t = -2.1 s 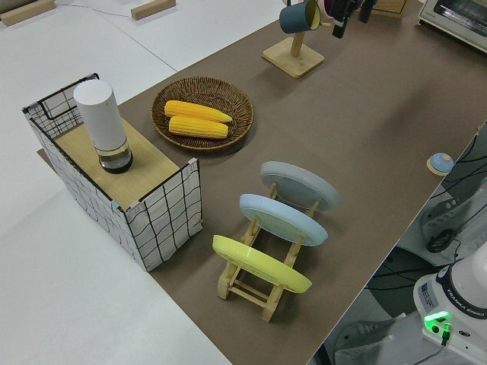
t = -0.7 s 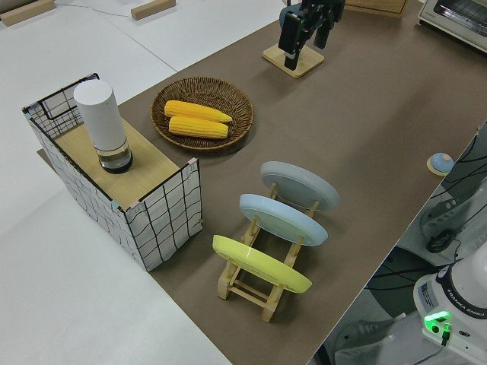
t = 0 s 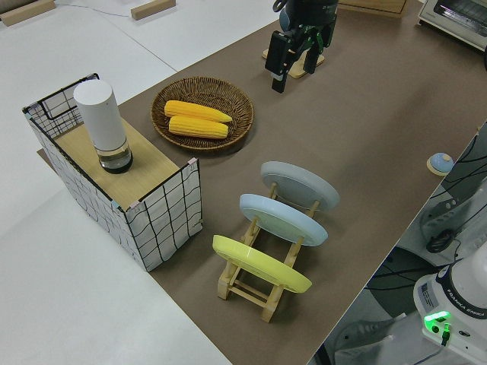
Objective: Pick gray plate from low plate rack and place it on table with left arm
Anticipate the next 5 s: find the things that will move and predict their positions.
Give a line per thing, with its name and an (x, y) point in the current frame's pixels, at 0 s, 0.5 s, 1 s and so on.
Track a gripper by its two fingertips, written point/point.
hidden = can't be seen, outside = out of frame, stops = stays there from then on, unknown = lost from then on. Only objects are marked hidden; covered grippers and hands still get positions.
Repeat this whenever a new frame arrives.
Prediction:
gray plate: (300, 187) (300, 187) (300, 187) (300, 187) (300, 187) (300, 187) (303, 179) (307, 168) (323, 144) (345, 115) (357, 103)
black robot gripper: (278, 91)/(308, 72) (277, 116)/(306, 97) (276, 141)/(304, 122) (275, 163)/(302, 144) (275, 174)/(298, 156) (276, 186)/(294, 168) (283, 176)/(296, 162) (291, 161)/(300, 152) (308, 137)/(315, 130) (330, 110)/(336, 102) (339, 102)/(345, 94)

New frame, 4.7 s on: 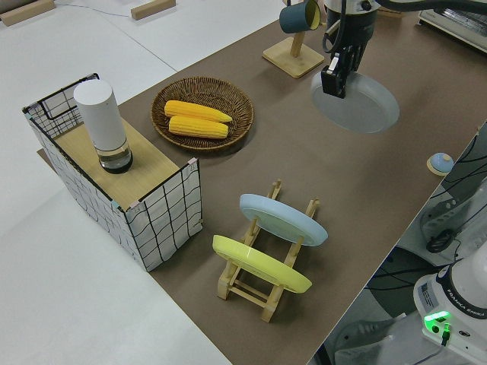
gray plate: (355, 101) (358, 105) (360, 108) hidden hidden hidden (358, 152) stops
black robot gripper: (340, 97)/(345, 89) (339, 107)/(344, 99) (337, 117)/(343, 109) (336, 136)/(341, 127) (335, 155)/(340, 146) (334, 162)/(341, 148) (333, 163)/(343, 145) (320, 155)/(335, 135) (311, 123)/(331, 101) (303, 86)/(328, 62) (302, 70)/(329, 48)

